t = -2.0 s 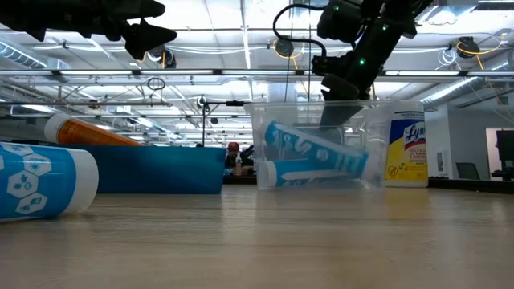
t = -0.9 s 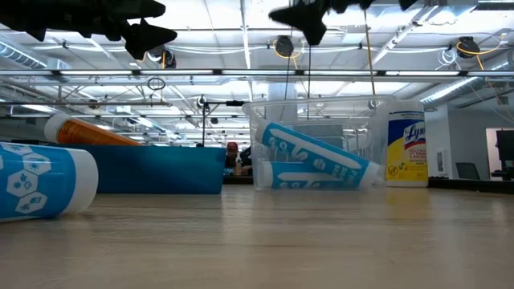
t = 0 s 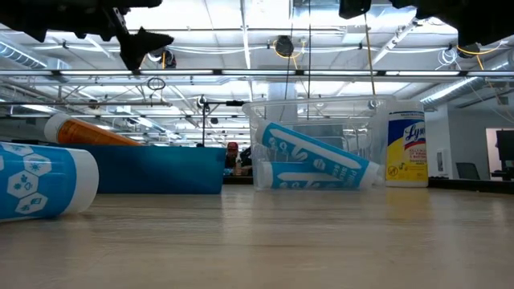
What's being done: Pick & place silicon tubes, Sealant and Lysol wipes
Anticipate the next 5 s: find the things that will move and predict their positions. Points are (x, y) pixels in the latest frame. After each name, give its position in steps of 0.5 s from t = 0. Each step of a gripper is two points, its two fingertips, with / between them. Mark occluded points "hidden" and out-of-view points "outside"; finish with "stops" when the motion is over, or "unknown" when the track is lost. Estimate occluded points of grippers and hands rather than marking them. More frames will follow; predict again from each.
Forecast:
blue and white sealant tube: (42, 181) (42, 181) (42, 182) (44, 182) (46, 183) (46, 145) (60, 31) (35, 16) hidden hidden hidden
robot's left gripper: (175, 37)/(163, 3) outside outside outside outside outside outside (46, 18)/outside outside outside outside

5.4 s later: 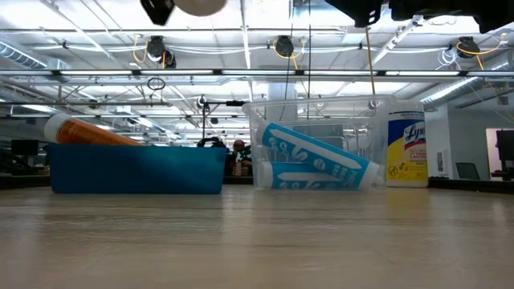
blue and white sealant tube: (199, 5) (157, 20) (117, 40) (104, 43) (113, 46) (150, 45) (201, 45) (250, 50) (260, 52) stops
robot's left gripper: outside (176, 11)/outside (133, 66)/(133, 49) (114, 64)/(124, 52) (120, 75)/(132, 64) (165, 66)/(168, 49) (210, 74)/(212, 56) (258, 68)/(265, 55) (263, 75)/(271, 64) stops
robot's right gripper: outside (317, 12)/(313, 25) (312, 35)/(314, 44) (312, 34)/(314, 44) (309, 56)/(313, 57) (313, 26)/(303, 40) (304, 17)/(291, 34) (277, 13)/(267, 33) (264, 6)/(255, 26) (260, 7)/(252, 28) (260, 7)/(251, 28)

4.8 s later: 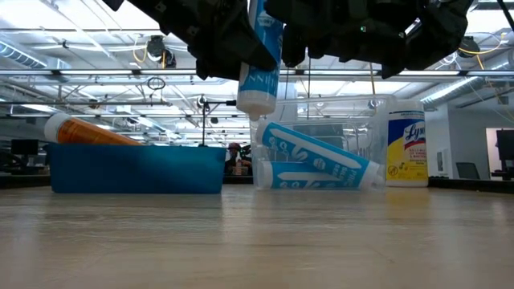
robot's left gripper: (265, 77)/(274, 65) (266, 77)/(274, 65) (265, 77)/(273, 66) (262, 79)/(278, 59) (262, 80)/(276, 63) (234, 40)/(237, 17) (179, 31)/(172, 2) (147, 24)/outside (140, 34)/(122, 7) (140, 61)/(122, 36) (139, 80)/(125, 59)
robot's right gripper: (260, 8)/(252, 29) (257, 10)/(250, 30) (256, 14)/(250, 28) (255, 20)/(250, 33) (255, 19)/(250, 31) (255, 21)/(250, 33) (255, 21)/(250, 33) (255, 24)/(250, 36) (255, 29)/(250, 40) (255, 33)/(250, 44) (256, 26)/(252, 39)

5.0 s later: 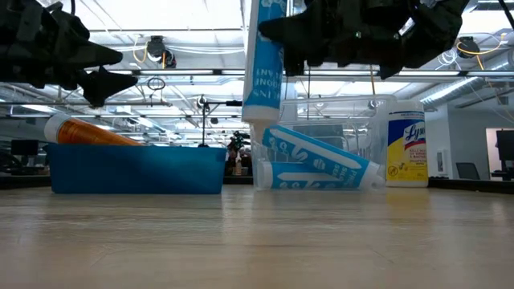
blue and white sealant tube: (265, 61) (254, 11) (274, 25) (290, 61) (313, 111) (322, 125) (326, 132) (328, 138) (330, 144) stops
robot's right gripper: (256, 26)/(252, 39) outside outside (283, 54)/(288, 56) (305, 108)/(310, 107) (311, 122)/(315, 121) (313, 134)/(318, 133) (312, 140)/(316, 139) (311, 138)/(317, 137) (319, 71)/(326, 77) (359, 58)/(363, 68)

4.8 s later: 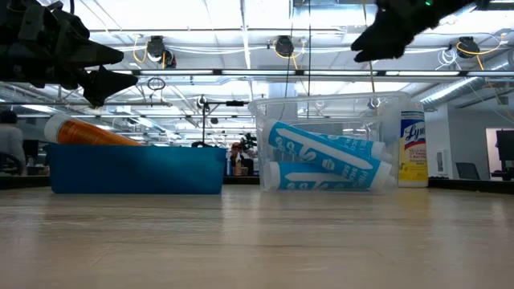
robot's right gripper: (350, 47)/(355, 57) (371, 65)/(374, 77) (376, 73)/(376, 83) (383, 86)/(385, 95) (382, 92)/(385, 102) stops

